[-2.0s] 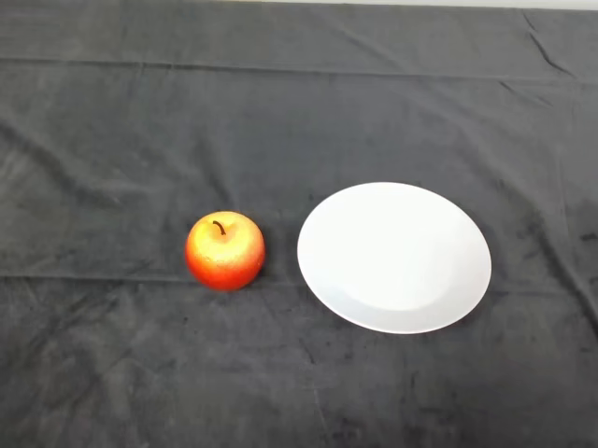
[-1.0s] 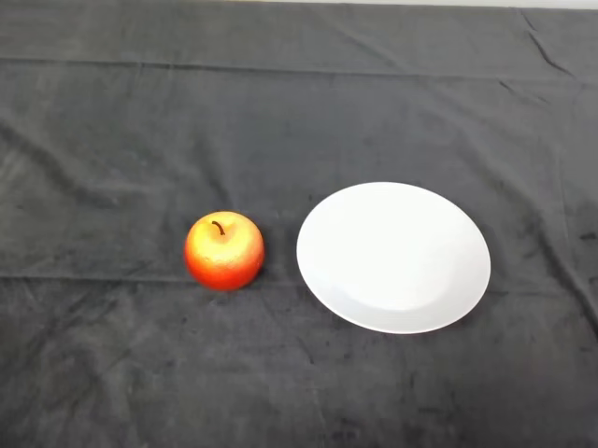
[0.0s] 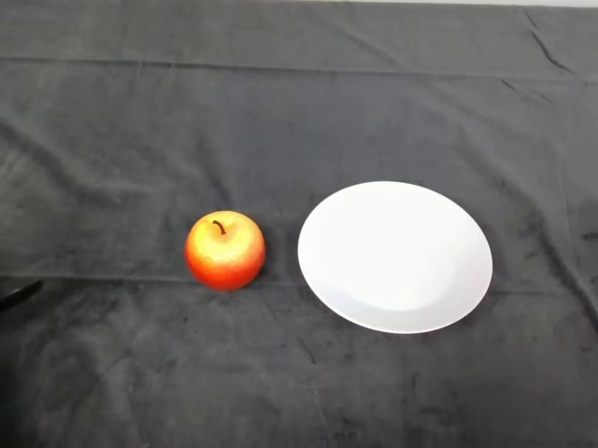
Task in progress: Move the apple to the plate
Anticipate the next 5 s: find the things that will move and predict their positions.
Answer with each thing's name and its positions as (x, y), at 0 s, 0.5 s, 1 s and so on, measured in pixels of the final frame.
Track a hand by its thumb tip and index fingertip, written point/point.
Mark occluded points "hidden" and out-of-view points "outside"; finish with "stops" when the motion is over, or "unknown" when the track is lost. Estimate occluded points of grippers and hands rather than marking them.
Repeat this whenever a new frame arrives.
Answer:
red and yellow apple: (225, 251) (225, 251) (225, 251) (226, 250) (231, 245) (235, 241) (251, 242) (292, 177) (346, 208) (359, 249) (392, 253)
black robot hand: (41, 283)/(0, 149) (108, 283)/(0, 142) (180, 302)/(39, 149) (230, 289)/(105, 131) (273, 281)/(163, 119) (292, 287)/(194, 131) (302, 272)/(279, 189) (339, 217)/(324, 122) (390, 254)/(389, 154) (401, 295)/(405, 200) (429, 302)/(440, 207)

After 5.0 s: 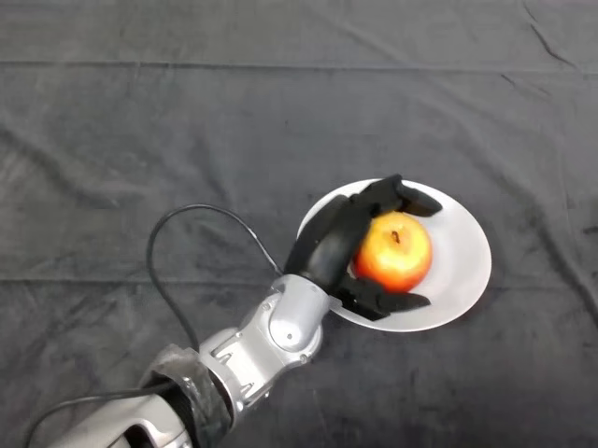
black robot hand: (429, 302)/(440, 207) (424, 318)/(405, 149) (405, 312)/(382, 129) (310, 219)/(240, 17) (172, 217)/(29, 41) (48, 221)/(0, 70) outside outside outside outside outside

